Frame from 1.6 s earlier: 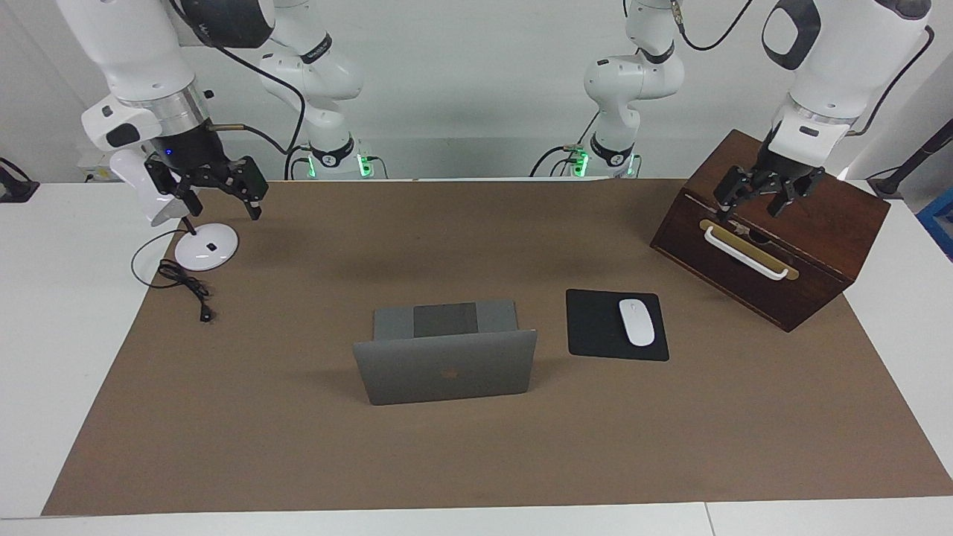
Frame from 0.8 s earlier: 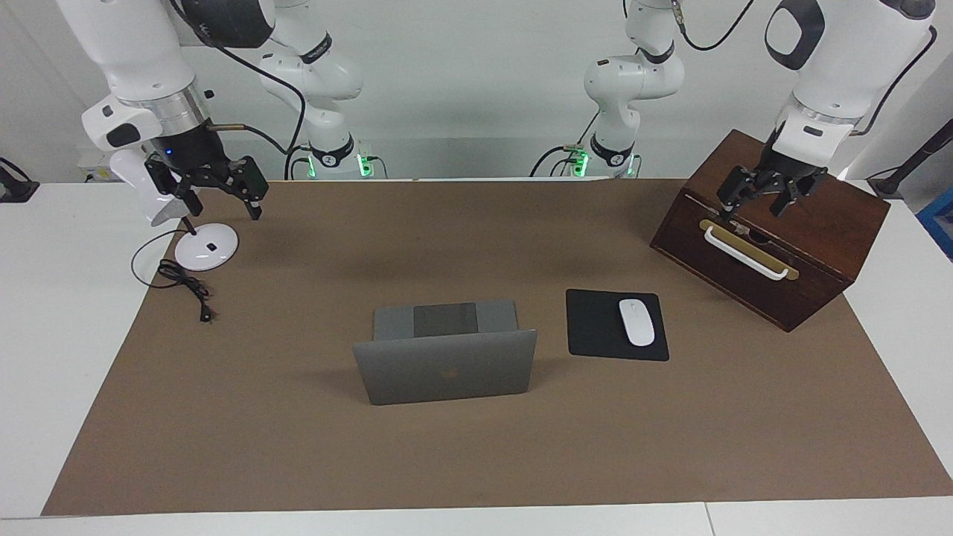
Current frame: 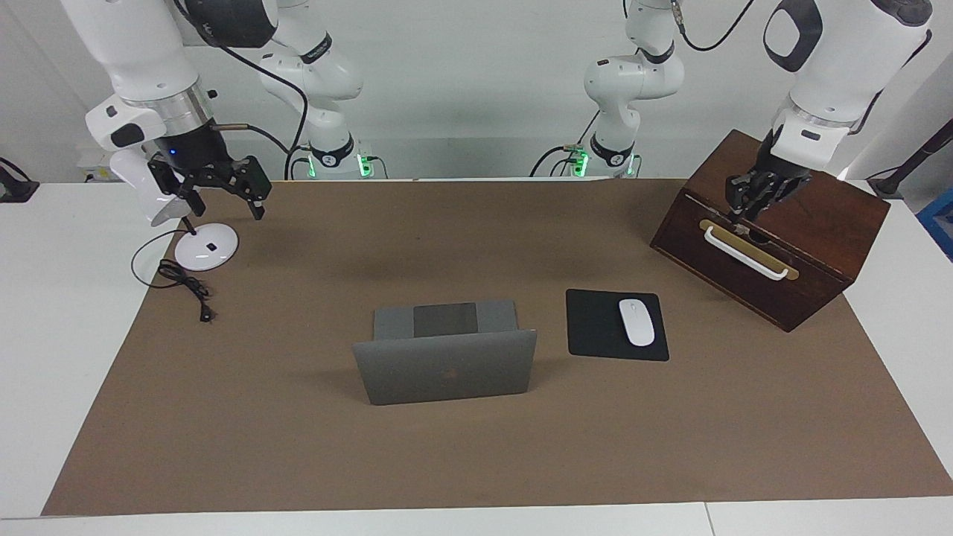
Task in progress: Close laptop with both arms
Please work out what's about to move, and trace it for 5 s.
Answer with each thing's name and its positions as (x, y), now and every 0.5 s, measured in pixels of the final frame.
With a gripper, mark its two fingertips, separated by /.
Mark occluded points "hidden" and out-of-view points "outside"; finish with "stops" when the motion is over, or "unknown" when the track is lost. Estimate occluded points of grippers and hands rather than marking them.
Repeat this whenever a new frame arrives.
robot's left gripper: (734, 219)/(753, 216) (730, 218)/(731, 218) (705, 228)/(705, 228) (682, 241)/(682, 241) (652, 250)/(652, 250) (616, 254)/(616, 253) (605, 262)/(604, 262) (576, 282)/(575, 282) (556, 300)/(556, 300) (540, 309)/(539, 309) (525, 308)/(525, 307)
robot's right gripper: (203, 213)/(258, 216) (203, 213)/(258, 216) (203, 213)/(258, 216) (203, 213)/(258, 216) (214, 220)/(249, 221) (233, 222)/(233, 222) (251, 228)/(251, 228) (291, 244)/(291, 244) (317, 261)/(318, 261) (345, 280)/(345, 280) (368, 291)/(368, 291)

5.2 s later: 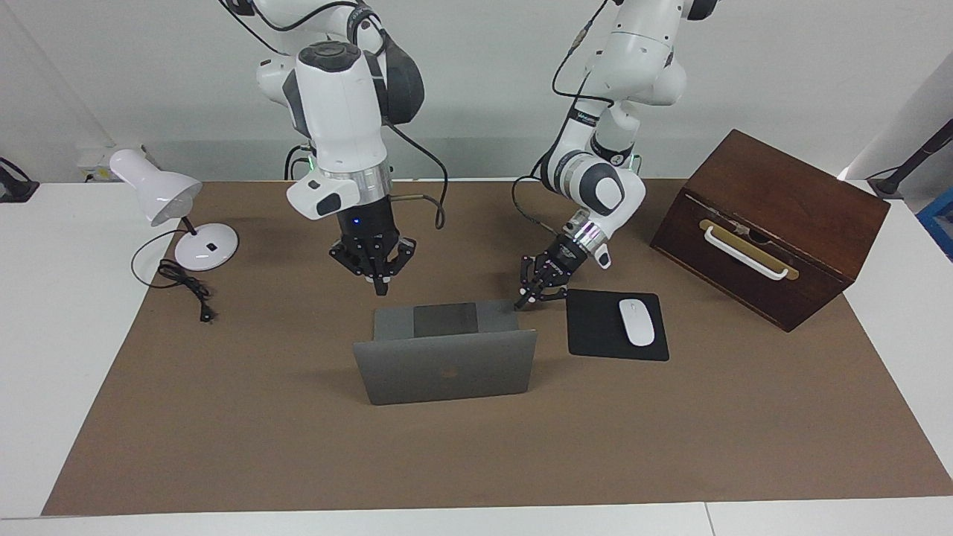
robot's right gripper: (382, 293)/(382, 293) (400, 305)/(401, 305) (415, 319)/(416, 319) (427, 339)/(428, 339) (431, 357)/(432, 357) (433, 365)/(434, 365) (441, 364)/(441, 364) (443, 364)/(444, 364) (448, 358)/(449, 358) (449, 356)/(449, 356) (454, 351)/(455, 351)

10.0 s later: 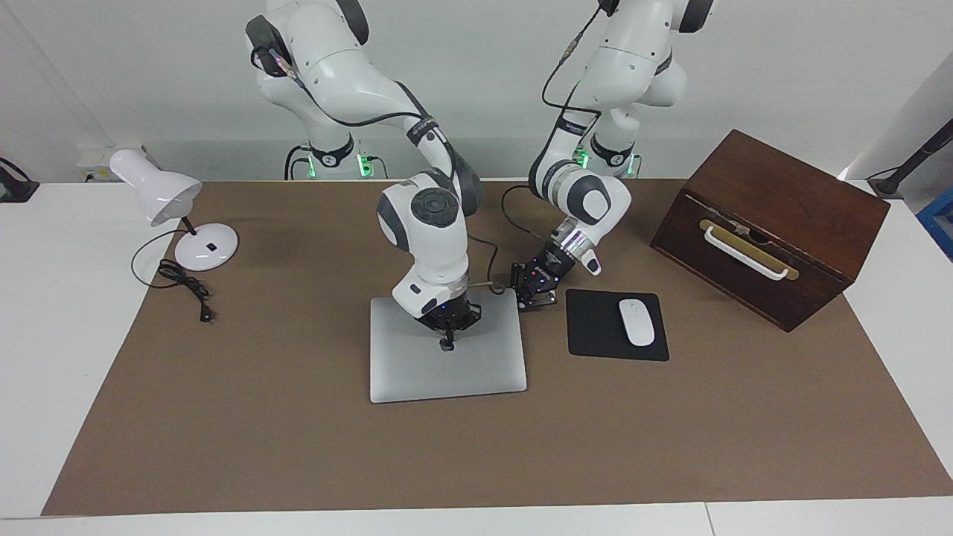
robot's right gripper: (450, 338)/(451, 338) (450, 339)/(450, 339) (450, 340)/(450, 340) (447, 342)/(447, 342) (442, 341)/(442, 341) (438, 338)/(439, 338) (428, 333)/(428, 333) (400, 321)/(400, 321) (347, 305)/(347, 305) (317, 279)/(317, 279) (301, 261)/(302, 261)

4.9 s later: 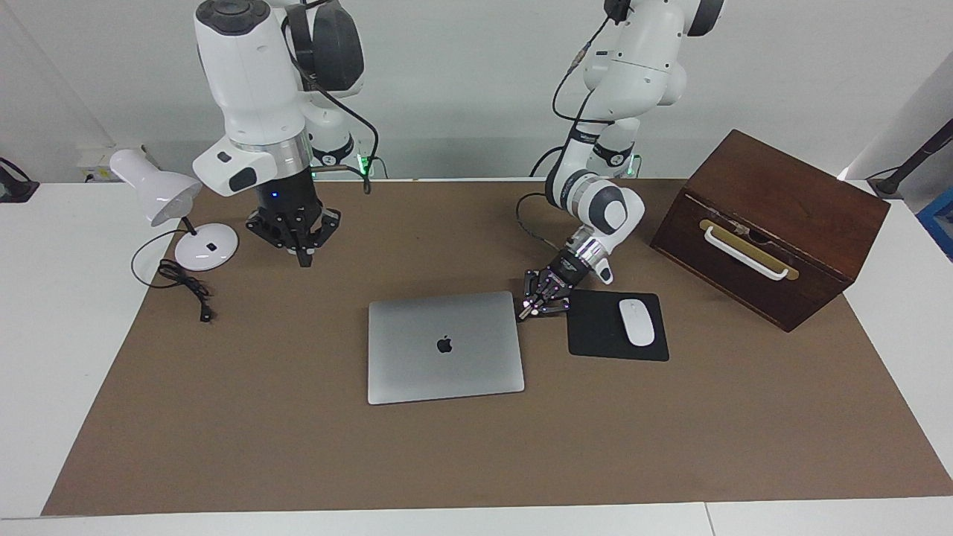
robot's left gripper: (523, 322)/(523, 321) (534, 321)/(534, 321) (550, 315)/(550, 315) (579, 320)/(579, 320) (624, 340)/(623, 340) (680, 357)/(680, 357) (717, 349)/(717, 349) (735, 329)/(735, 328) (726, 297)/(726, 297) (723, 253)/(737, 246) (722, 223)/(756, 208)
robot's right gripper: (305, 263)/(305, 263) (283, 244)/(283, 244) (272, 232)/(287, 232) (236, 213)/(293, 212) (222, 198)/(280, 199) (208, 178)/(266, 180) (203, 172)/(259, 174) (207, 179)/(262, 181) (204, 184)/(259, 186) stops

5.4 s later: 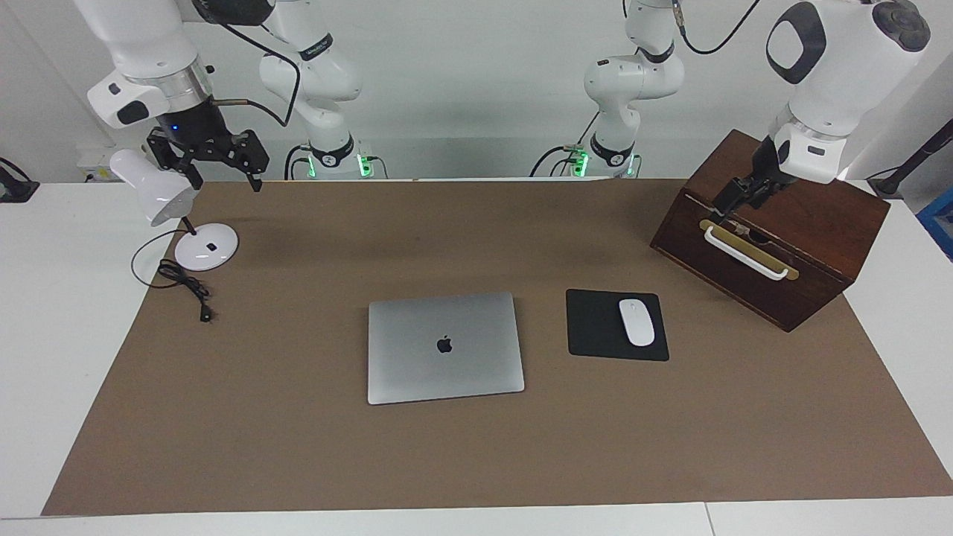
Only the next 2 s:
robot's left gripper: (719, 219)/(753, 204) (723, 188)/(761, 176) (730, 186)/(771, 177) (726, 188)/(768, 179) (715, 189)/(760, 181)

